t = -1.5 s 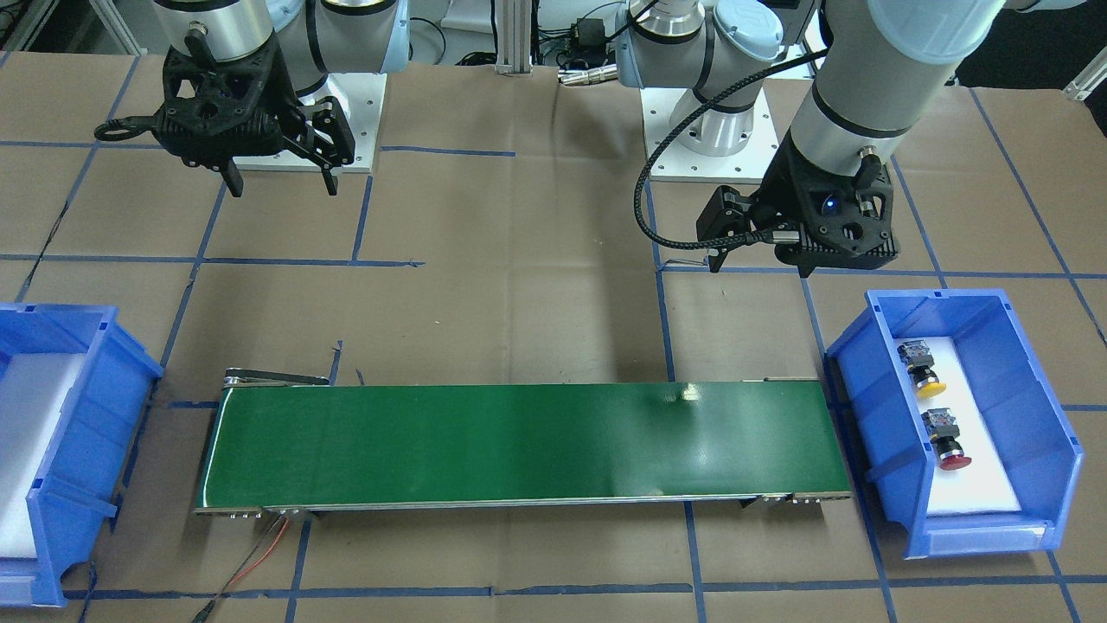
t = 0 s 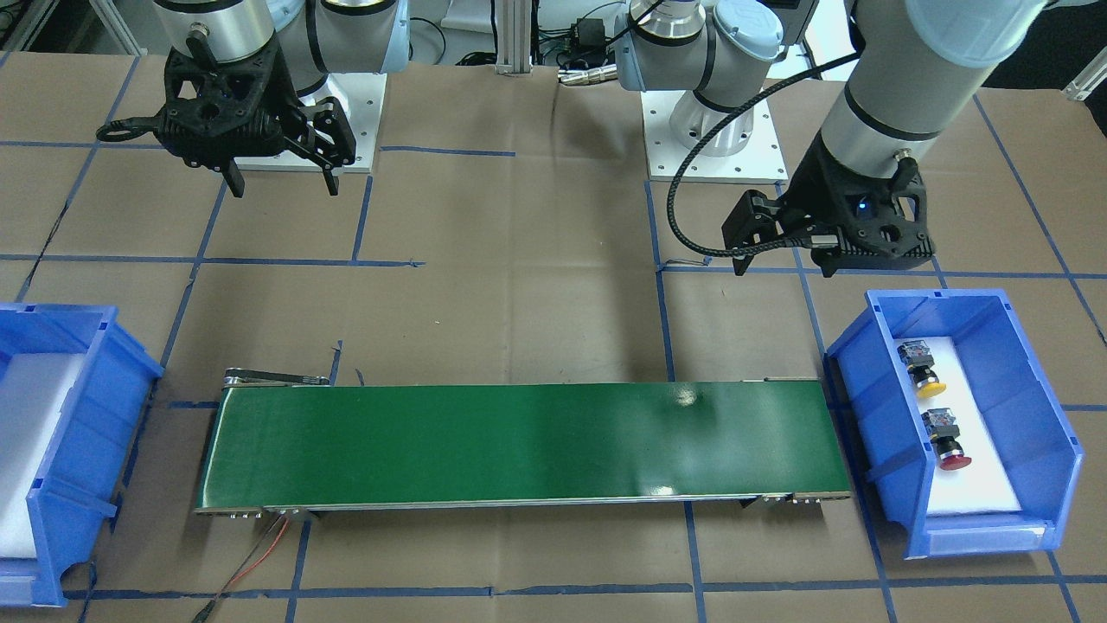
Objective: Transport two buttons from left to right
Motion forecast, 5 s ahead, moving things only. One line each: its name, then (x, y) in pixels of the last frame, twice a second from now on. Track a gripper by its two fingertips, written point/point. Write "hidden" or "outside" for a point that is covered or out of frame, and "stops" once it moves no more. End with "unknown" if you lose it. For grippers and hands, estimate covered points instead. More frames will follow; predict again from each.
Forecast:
yellow push button: (922, 369) (922, 369) (922, 369) (922, 369) (922, 369) (922, 369) (922, 369) (922, 369) (927, 365) (954, 365) (996, 367)
robot's left gripper: (823, 271)/(743, 269) (921, 279)/(845, 277) (1023, 282)/(954, 278) (1046, 318)/(980, 314) (1019, 346)/(956, 343) (984, 362)/(923, 360) (956, 367)/(898, 366) (947, 369)/(892, 368) (932, 371)/(905, 370) (951, 369)/(927, 369) (1021, 359)/(994, 359)

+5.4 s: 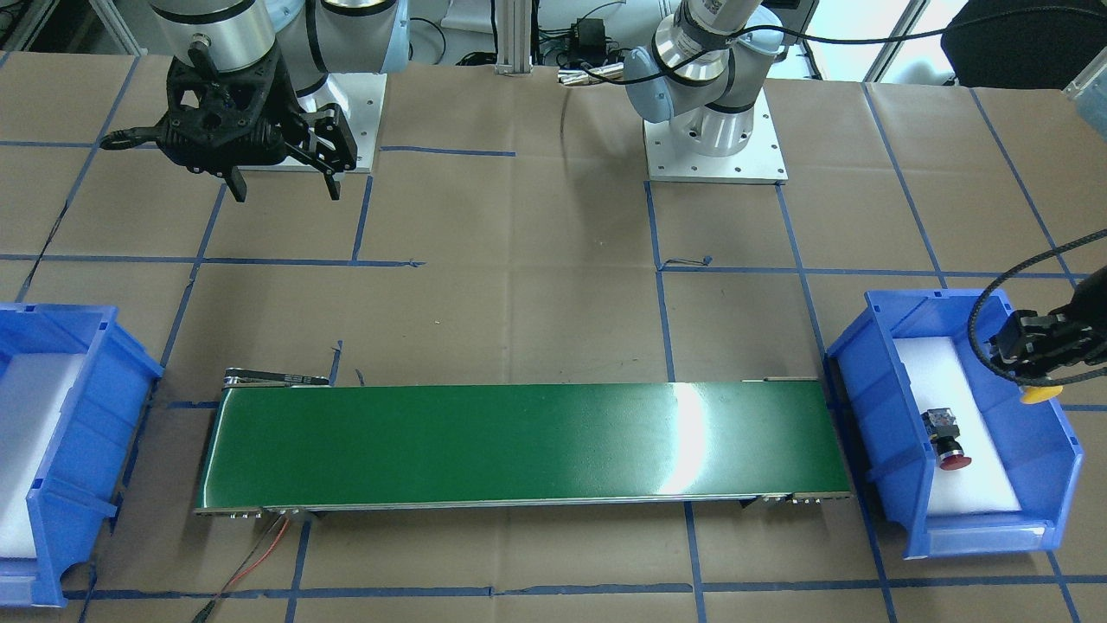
yellow push button: (1027, 369) (923, 386) (846, 406) (793, 427) (763, 439) (757, 441) (745, 441) (730, 441) (715, 441) (694, 441) (681, 441)
robot's left gripper: (1028, 368)/(997, 366) (937, 390)/(903, 385) (834, 408)/(802, 403) (790, 425)/(761, 421) (778, 438)/(750, 434) (785, 439)/(746, 433) (829, 435)/(756, 424) (879, 395)/(794, 382) (923, 391)/(837, 381) (1036, 382)/(954, 373) (1088, 373)/(1013, 366)

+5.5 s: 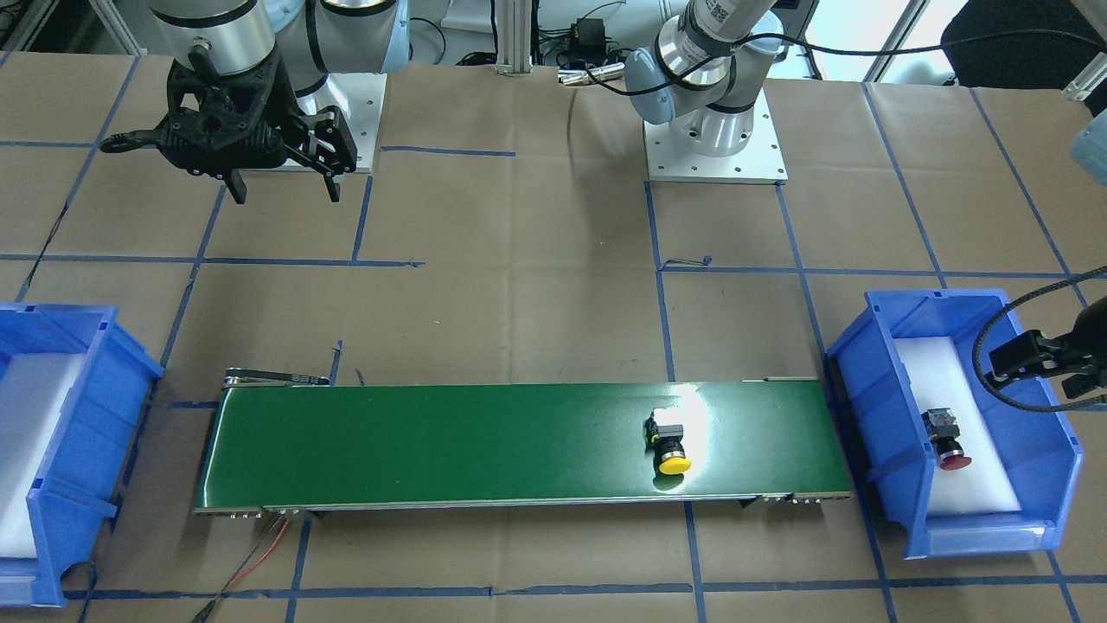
yellow push button: (668, 441) (652, 441) (636, 441) (619, 441) (603, 442) (587, 443) (570, 443) (553, 443) (536, 443) (520, 444) (504, 445)
red push button: (944, 438) (944, 438) (944, 438) (945, 438) (955, 435) (965, 433) (958, 419) (947, 401) (916, 397) (860, 409) (804, 422)
robot's left gripper: (1049, 393)/(978, 388) (1017, 416)/(951, 410) (988, 431)/(925, 425) (981, 442)/(919, 436) (966, 445)/(923, 441) (973, 439)/(946, 436) (1012, 399)/(983, 396) (983, 391)/(952, 388) (856, 399)/(825, 399) (800, 409)/(769, 407) (812, 425)/(782, 423)
robot's right gripper: (335, 199)/(249, 200) (335, 199)/(249, 200) (334, 199)/(249, 200) (334, 198)/(249, 200) (335, 199)/(249, 200) (336, 199)/(250, 201) (337, 200)/(252, 201) (337, 200)/(252, 201) (338, 200)/(253, 202) (339, 206)/(254, 207) (336, 225)/(251, 227)

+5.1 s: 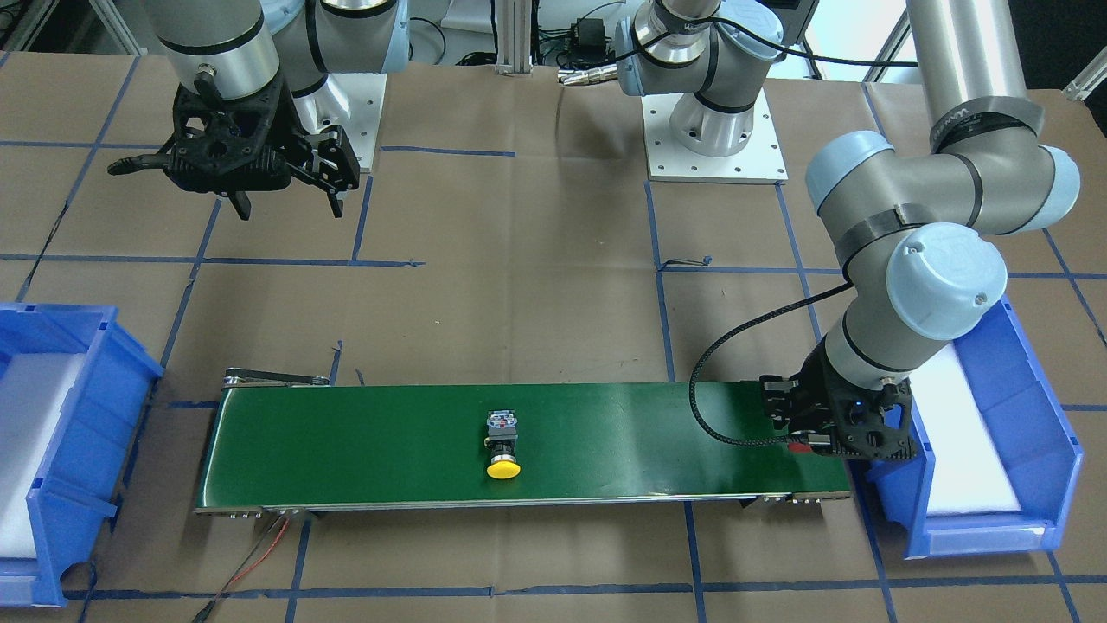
yellow push button: (502, 445) (479, 445) (457, 445) (439, 446) (422, 446) (402, 447) (381, 447) (360, 447) (340, 449) (326, 451) (299, 457)
red push button: (794, 424) (791, 431) (784, 436) (767, 436) (750, 436) (731, 437) (712, 437) (693, 438) (674, 438) (656, 439) (639, 440)
robot's left gripper: (811, 426)/(781, 424) (803, 432)/(774, 430) (821, 437)/(770, 434) (842, 427)/(768, 424) (833, 374)/(752, 369) (824, 292)/(740, 286) (810, 276)/(728, 269) (808, 263)/(726, 261) (796, 252)/(716, 251) (801, 257)/(720, 256) (802, 260)/(721, 259)
robot's right gripper: (336, 236)/(250, 237) (337, 301)/(252, 299) (341, 328)/(257, 327) (341, 336)/(258, 335) (345, 344)/(263, 342) (343, 352)/(260, 350) (340, 381)/(257, 379) (352, 403)/(275, 400) (361, 423)/(288, 418) (364, 435)/(296, 430) (337, 449)/(305, 446)

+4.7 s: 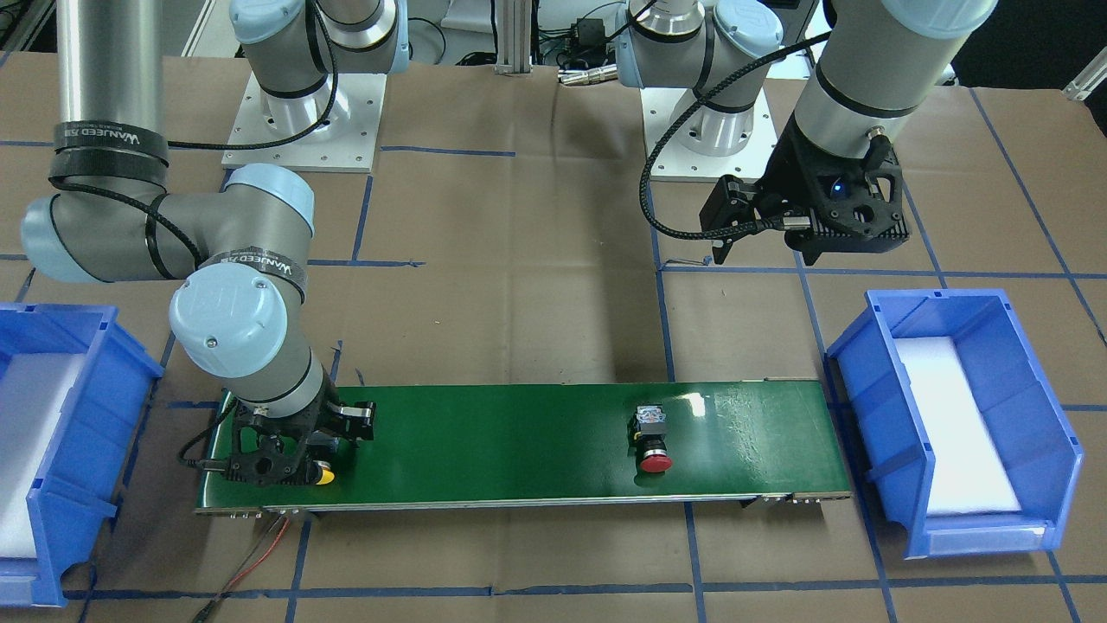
yellow push button: (322, 452) (290, 460) hidden hidden hidden (25, 389) (54, 386) stops
red push button: (650, 440) (634, 440) (615, 440) (595, 440) (577, 441) (560, 441) (543, 441) (525, 442) (507, 442) (488, 443) (469, 443)
robot's right gripper: (361, 439)/(299, 435) (325, 452)/(293, 450) (203, 431)/(166, 428) outside outside (43, 382)/(14, 381) (77, 377)/(49, 377) (75, 380)/(26, 379) (2, 391)/outside (78, 435)/outside (295, 444)/(204, 446)

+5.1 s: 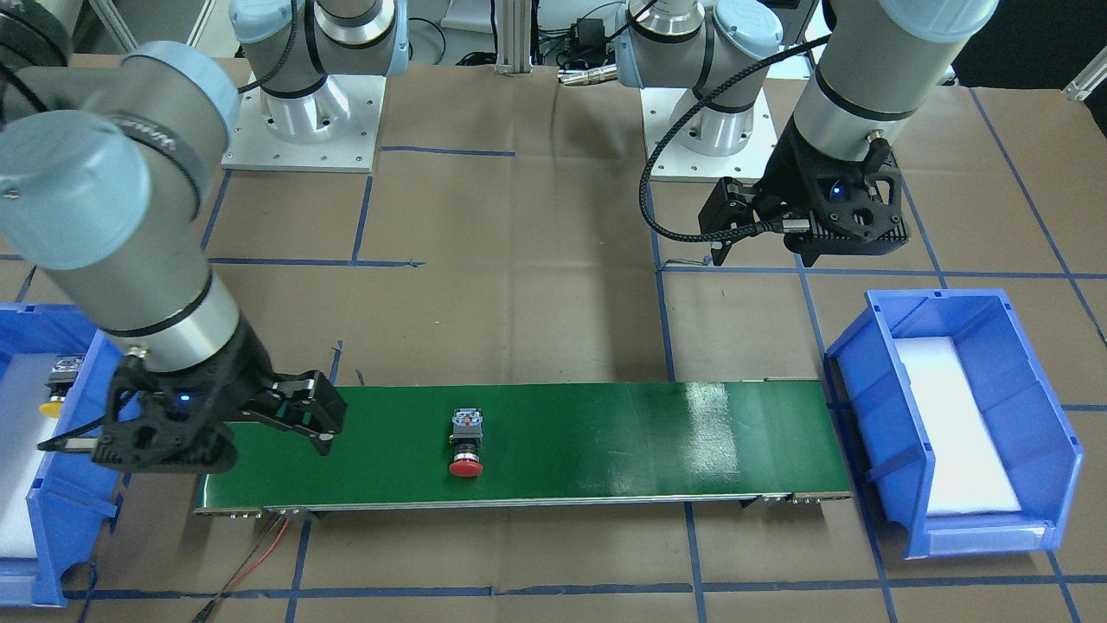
red push button: (465, 443) (450, 444) (434, 444) (418, 445) (397, 446) (376, 447) (357, 446) (320, 445) (283, 444) (199, 441) (14, 434)
robot's right gripper: (321, 447)/(229, 447) (391, 468)/(301, 467) (374, 460)/(293, 456) (376, 449)/(301, 444) (380, 448)/(306, 442) (385, 454)/(314, 447) (402, 451)/(333, 445) (391, 444)/(328, 438) (350, 442)/(318, 439) (230, 436)/(192, 434) (30, 427)/outside

